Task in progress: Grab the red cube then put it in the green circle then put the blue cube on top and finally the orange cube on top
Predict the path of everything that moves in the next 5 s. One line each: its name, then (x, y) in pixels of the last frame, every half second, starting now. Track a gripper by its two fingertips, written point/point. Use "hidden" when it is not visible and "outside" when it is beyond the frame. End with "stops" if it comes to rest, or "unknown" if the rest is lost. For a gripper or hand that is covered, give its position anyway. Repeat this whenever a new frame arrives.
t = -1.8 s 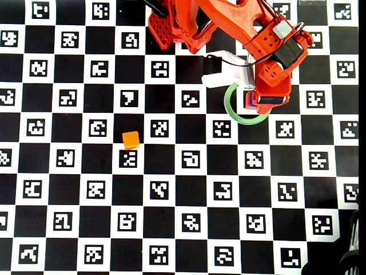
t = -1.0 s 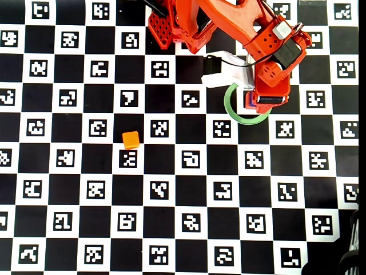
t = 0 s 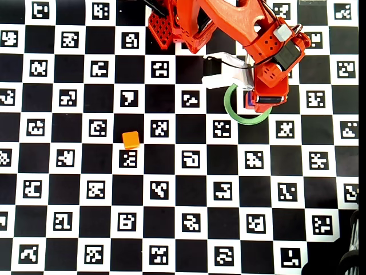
red robot gripper: (260, 111)/(258, 91) (260, 109)/(258, 89) (261, 108)/(260, 89) (261, 112)/(260, 88) (260, 116)/(260, 88) (257, 119)/(258, 87) (256, 112)/(259, 81) (239, 126)/(243, 93) (208, 142)/(210, 109) (165, 152)/(162, 121) (138, 158)/(135, 128)

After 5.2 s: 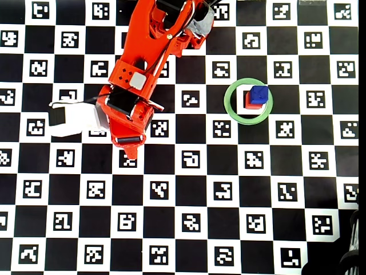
red robot gripper: (133, 159)/(130, 129) (132, 161)/(130, 131) (131, 161)/(130, 132) (130, 162)/(130, 132) (133, 162)/(131, 133) (135, 160)/(132, 133) (135, 157)/(131, 133) (136, 153)/(133, 133) (144, 150)/(141, 129) (151, 146)/(150, 126) (188, 147)/(189, 125)

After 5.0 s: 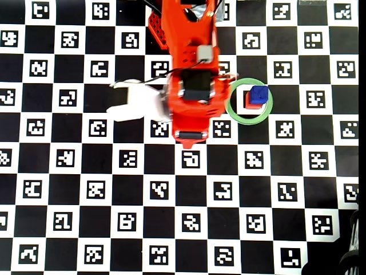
orange cube: hidden (230, 123) (261, 97) (261, 94) (261, 93) (263, 91) stops
red robot gripper: (188, 147)/(189, 125) (231, 136)/(234, 115) (262, 113)/(265, 91) (262, 110)/(265, 87) (262, 108)/(264, 86) (264, 107)/(265, 85) (265, 106)/(266, 84) stops

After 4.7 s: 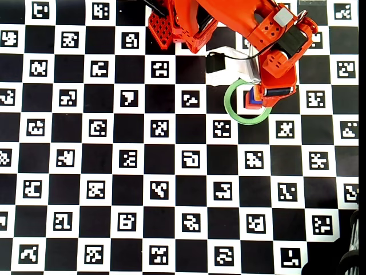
red robot gripper: (268, 105)/(264, 84) (268, 106)/(265, 84) (268, 105)/(265, 84) (266, 105)/(263, 84) (266, 106)/(263, 85) (266, 108)/(264, 85) (264, 119)/(263, 85) (263, 114)/(261, 81) (249, 114)/(245, 88) (226, 118)/(221, 104) (202, 122)/(197, 119)

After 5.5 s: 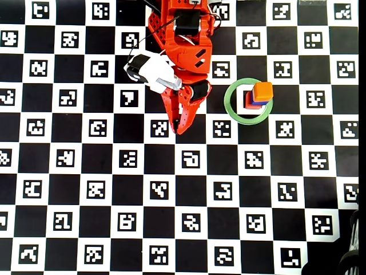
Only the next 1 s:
red robot gripper: (180, 134)/(176, 133) (183, 125)/(179, 124) (186, 106)/(182, 105)

